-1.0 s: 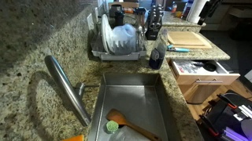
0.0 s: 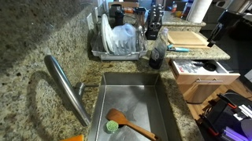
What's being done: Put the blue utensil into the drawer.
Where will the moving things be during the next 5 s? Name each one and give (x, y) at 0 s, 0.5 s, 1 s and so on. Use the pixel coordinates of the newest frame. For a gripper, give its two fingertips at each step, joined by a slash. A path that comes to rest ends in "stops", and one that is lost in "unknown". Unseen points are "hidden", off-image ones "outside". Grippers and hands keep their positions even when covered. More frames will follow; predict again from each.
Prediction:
gripper: (208, 42)/(209, 46) (221, 41)/(225, 48) (231, 34)/(233, 41) (220, 33)/(221, 41) (211, 35)/(212, 42) (198, 40)/(202, 46) (190, 47)/(194, 52) (186, 47)/(190, 52) (185, 48)/(188, 53) (185, 48)/(187, 53) (184, 51)/(187, 56)

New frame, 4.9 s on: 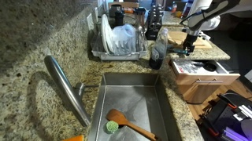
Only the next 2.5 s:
blue-handled can opener: (177, 50) (177, 50) (176, 50) (178, 57) (181, 66) (183, 72)
gripper: (184, 51)/(187, 56) (183, 51)/(187, 55) (183, 50)/(185, 53) (182, 47)/(185, 49) (200, 39)/(205, 40) (213, 37)/(219, 37)

